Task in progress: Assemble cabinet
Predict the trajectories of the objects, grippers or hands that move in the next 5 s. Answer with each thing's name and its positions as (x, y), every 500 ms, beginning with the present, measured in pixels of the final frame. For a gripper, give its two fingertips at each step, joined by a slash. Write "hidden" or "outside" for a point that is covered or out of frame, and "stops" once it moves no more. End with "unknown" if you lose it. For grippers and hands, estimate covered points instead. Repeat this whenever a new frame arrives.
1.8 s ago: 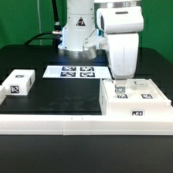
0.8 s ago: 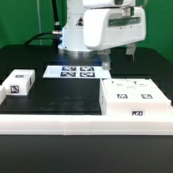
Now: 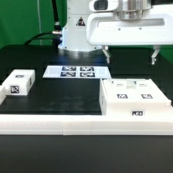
white cabinet body with doors: (132, 98) (132, 98) (132, 98) (132, 98) (132, 98) (132, 98) (133, 98) (133, 98) (131, 98) (130, 94) (131, 92)
gripper: (114, 64)/(148, 64) (115, 68)/(148, 70) (107, 78)/(140, 78) (106, 83)/(139, 83) (103, 89)/(135, 89) (104, 94)/(137, 94) (103, 96)/(135, 95) (111, 95)/(129, 94) (116, 95)/(125, 95) (116, 85)/(124, 85) (116, 79)/(125, 79)

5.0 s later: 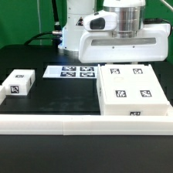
white cabinet body with doors: (131, 92) (131, 88) (131, 85) (130, 82) (132, 84) (133, 88) stops
gripper: (116, 79)/(125, 79) (117, 64)/(126, 64) (117, 65)/(125, 65) (119, 55)/(126, 55) (123, 46)/(128, 46) (125, 46)/(127, 46) (115, 47)/(138, 46) (107, 46)/(141, 46) (101, 48)/(134, 48) (58, 54)/(90, 54) (31, 57)/(63, 56)

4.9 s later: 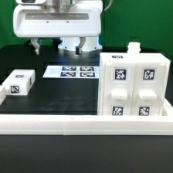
white rectangular cabinet top: (19, 82) (19, 82) (19, 82) (19, 82) (22, 82) (22, 82) (39, 50) (79, 37) (85, 35) (102, 30) (115, 28)
gripper: (42, 54)/(74, 54) outside/(27, 63) outside/(26, 73) (5, 78)/(36, 78) (7, 81)/(34, 80) (10, 81)/(32, 80) (25, 48)/(49, 47) (64, 33)/(90, 34) (71, 29)/(97, 30) (92, 21)/(121, 22) (95, 24)/(124, 25)

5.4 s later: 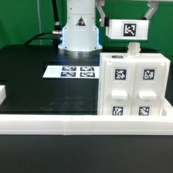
white cabinet body with doors: (133, 88) (133, 88) (133, 87) (133, 87) (133, 87) (134, 87) (135, 87) stops
white rectangular cabinet top: (127, 29) (135, 35) (138, 41) (138, 44) (137, 44) (137, 44) (138, 44) (140, 45) stops
gripper: (109, 27)/(140, 28) (115, 32)/(146, 33) (119, 40)/(149, 42) (119, 40)/(149, 42) (119, 40)/(149, 42) (121, 39)/(150, 43) (130, 40)/(147, 44) (143, 40)/(145, 45) (149, 29)/(154, 33) (146, 28)/(166, 32) (138, 28)/outside

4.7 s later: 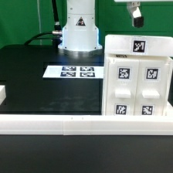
white rectangular cabinet top: (140, 46) (140, 46) (140, 46) (140, 46) (139, 46) (139, 46) (141, 47) (142, 47) (141, 47) (142, 48) (140, 50)
gripper: (140, 27)/outside (135, 29)/outside (136, 29)/(170, 25) (146, 37)/(154, 31) (140, 43)/(148, 37) (141, 42)/(148, 38) (135, 41)/(156, 39) (127, 41)/(158, 41) (126, 40)/(156, 42) (131, 40)/(143, 43) (142, 35)/(149, 37)

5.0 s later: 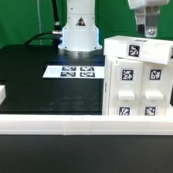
white rectangular cabinet top: (140, 50) (140, 50) (140, 50) (140, 50) (140, 50) (141, 49) (142, 48) (145, 49) (144, 49) (143, 50) (141, 50)
gripper: (142, 35)/(149, 37) (139, 34)/(157, 36) (130, 34)/outside (132, 40)/outside (137, 43)/(168, 39) (136, 52)/(164, 47) (137, 52)/(160, 49) (128, 50)/(160, 50) (123, 49)/(151, 53) (125, 48)/(137, 53) (130, 47)/(130, 52)

